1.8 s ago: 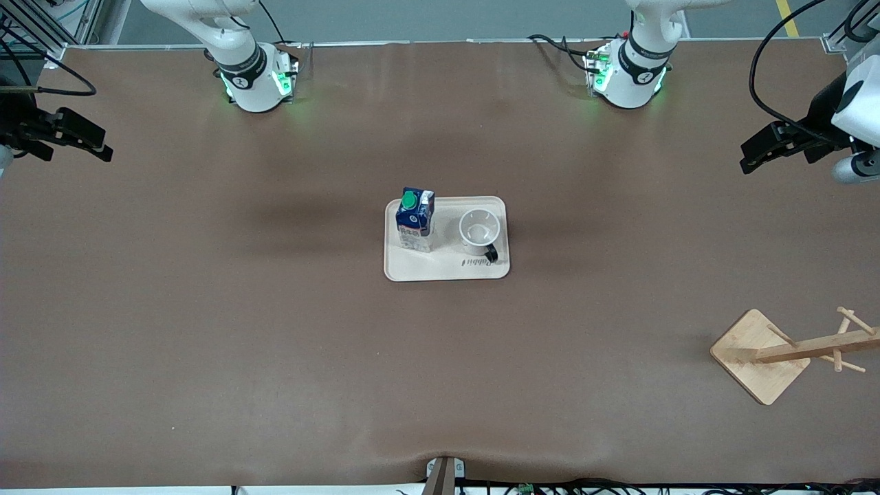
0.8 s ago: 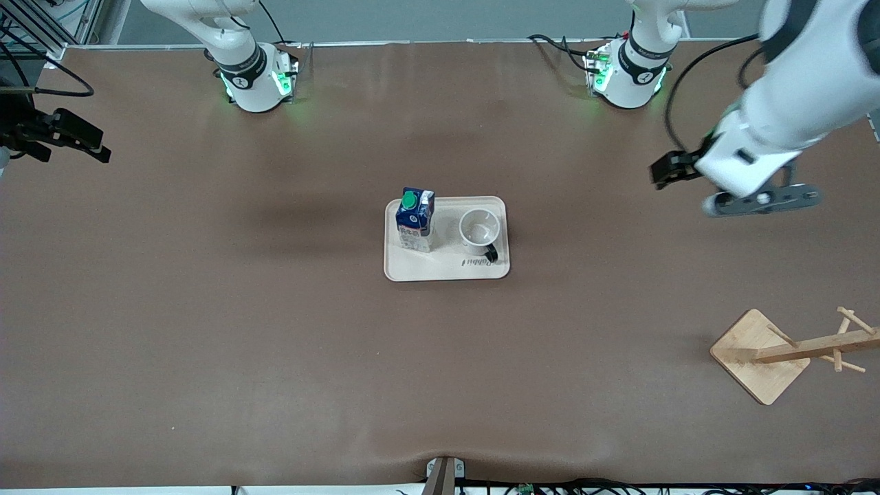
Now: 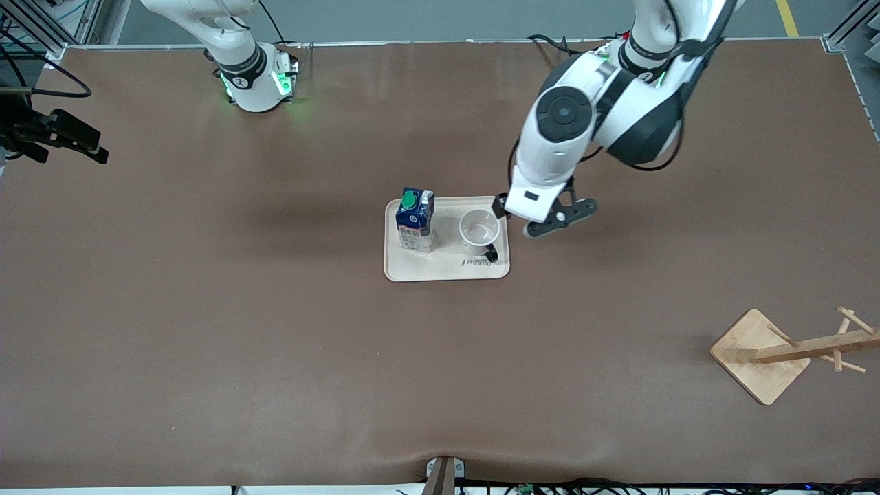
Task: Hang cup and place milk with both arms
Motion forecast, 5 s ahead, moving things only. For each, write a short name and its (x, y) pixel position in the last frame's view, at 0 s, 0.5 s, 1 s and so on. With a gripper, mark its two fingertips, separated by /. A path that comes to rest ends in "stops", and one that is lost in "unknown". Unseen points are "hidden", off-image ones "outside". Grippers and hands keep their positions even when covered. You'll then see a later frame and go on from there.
white smiley mug: (478, 232) (478, 232) (479, 232) (508, 242) (537, 251) (579, 256) (684, 243) (765, 241) (800, 259) (816, 276) (833, 285)
blue and white milk carton: (415, 220) (415, 220) (415, 220) (415, 220) (415, 220) (415, 220) (415, 220) (415, 220) (415, 220) (414, 219) (357, 229)
robot's left gripper: (507, 214)/(546, 197) (477, 217)/(508, 199) (478, 223)/(492, 214) (486, 228)/(488, 227) (502, 238)/(504, 237) (595, 247)/(598, 246) (702, 233)/(706, 233) (796, 236)/(800, 236) (827, 263)/(830, 263) (837, 281)/(840, 281) (866, 281)/(870, 281)
robot's right gripper: (48, 157)/(104, 158) (57, 168)/(112, 168) (78, 189)/(130, 190) (114, 208)/(160, 209) (167, 222)/(206, 221) (292, 213)/(329, 213) (371, 202)/(409, 211) (395, 202)/(432, 210) (395, 207)/(429, 219) (402, 200)/(423, 213) (355, 206)/(373, 222)

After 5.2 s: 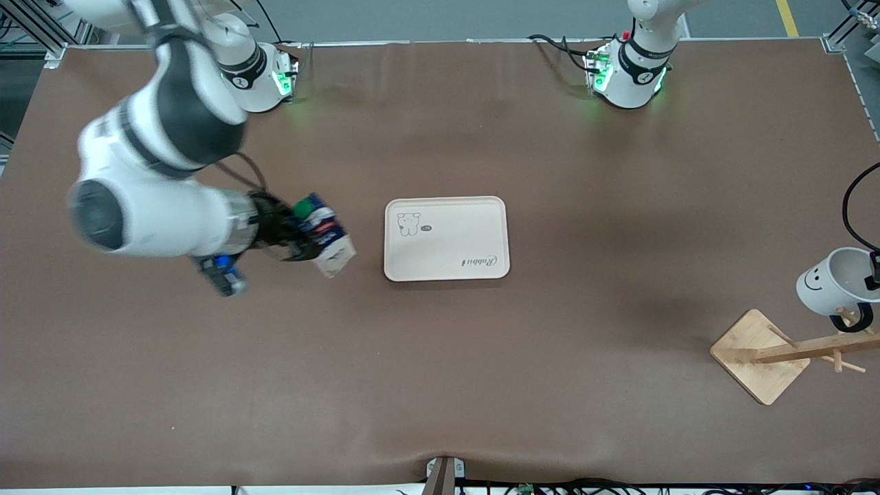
white smiley mug: (839, 287) (841, 294) (832, 307) (826, 316) stops
blue and white milk carton: (323, 235) (194, 252) (187, 248) (183, 245) stops
robot's left gripper: (871, 285)/(875, 285) (872, 293)/(876, 293) (859, 292)/outside (859, 244)/outside (855, 215)/outside (851, 194)/outside (813, 157)/outside (805, 152)/(872, 148) (793, 143)/(859, 140) (770, 142)/(836, 141) (768, 148)/(832, 147)
robot's right gripper: (304, 217)/(321, 236) (160, 239)/(182, 249) (136, 246)/(159, 249) (154, 234)/(175, 237) (145, 235)/(178, 235) (110, 249)/(152, 249) (40, 279)/(95, 278) (32, 209)/(89, 206) (46, 154)/(101, 151) (21, 136)/(77, 137) (2, 137)/(64, 140)

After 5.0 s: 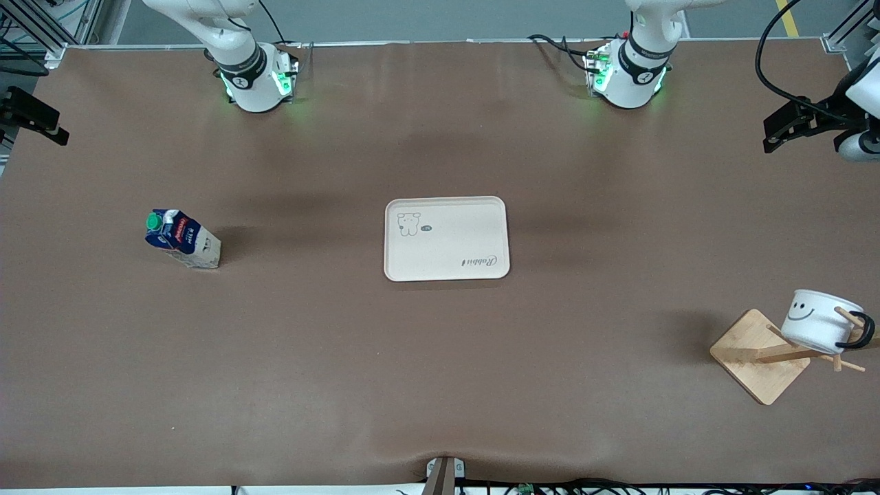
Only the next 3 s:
robot's left gripper: (768, 148)/(833, 147) (765, 159)/(829, 158) (763, 167)/(824, 166) (773, 167)/(834, 165) stops

